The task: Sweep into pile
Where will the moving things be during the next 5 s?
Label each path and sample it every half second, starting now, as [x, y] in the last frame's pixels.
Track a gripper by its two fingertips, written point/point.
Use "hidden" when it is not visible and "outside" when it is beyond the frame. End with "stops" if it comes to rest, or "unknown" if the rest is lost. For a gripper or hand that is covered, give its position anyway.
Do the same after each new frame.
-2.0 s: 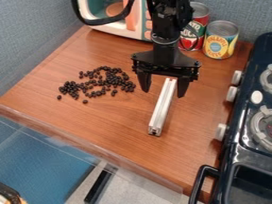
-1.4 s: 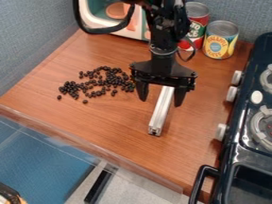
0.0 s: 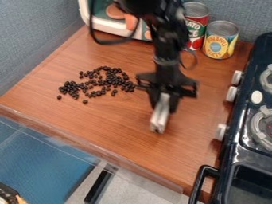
silver aluminum bar: [164, 103] [122, 84] [84, 81] [74, 72] [64, 64] [58, 65] [54, 73] [56, 74] [62, 76] [74, 79] [88, 80]
black beans: [99, 83] [99, 83] [99, 83] [99, 83] [99, 83] [99, 83] [99, 83] [99, 83] [99, 84] [103, 85] [108, 86]
black robot gripper: [155, 109]/[172, 113] [114, 91]/[131, 93] [75, 87]/[91, 89] [65, 78]/[81, 80] [56, 68]/[70, 72] [49, 69]/[63, 73] [45, 77]/[58, 82] [48, 78]/[61, 83] [54, 80]/[68, 86] [66, 83]/[80, 88] [79, 85]/[93, 89]

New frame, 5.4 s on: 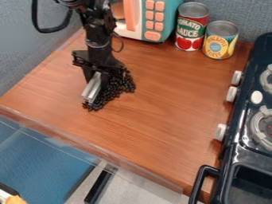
silver aluminum bar: [98, 81] [115, 89] [132, 96] [135, 97] [116, 91] [101, 89] [85, 87] [81, 88] [89, 91] [101, 96] [110, 102]
black beans: [112, 88] [128, 95] [144, 102] [151, 105] stops
black robot gripper: [90, 86]/[104, 89] [107, 94]/[121, 98] [125, 101]/[139, 106] [127, 102]/[142, 107] [108, 95]/[123, 100] [92, 93]/[106, 99] [77, 91]/[90, 97] [73, 92]/[86, 98] [81, 96]/[94, 102] [91, 101]/[106, 107] [101, 107]/[115, 113]

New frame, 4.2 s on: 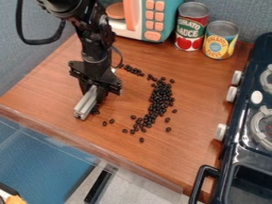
silver aluminum bar: [95, 93] [104, 99] [114, 104] [122, 111] [124, 120] [95, 86] [76, 68] [83, 64] [91, 60] [99, 56] [114, 60]
black robot gripper: [86, 98]/[100, 104] [95, 103]/[109, 110] [104, 109]/[119, 116] [112, 115]/[127, 122] [115, 124]/[130, 130] [86, 93]/[103, 96] [66, 74]/[82, 78] [74, 70]/[88, 74] [83, 65]/[95, 70] [91, 61]/[102, 66] [106, 64]/[116, 70]

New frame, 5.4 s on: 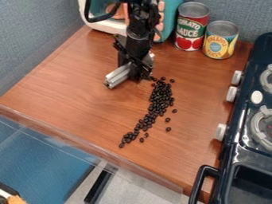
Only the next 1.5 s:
silver aluminum bar: [129, 70] [136, 74] [127, 66] [118, 57]
black robot gripper: [121, 73]/[132, 80] [127, 78]/[138, 85] [118, 70]/[130, 76] [110, 62]/[122, 68]

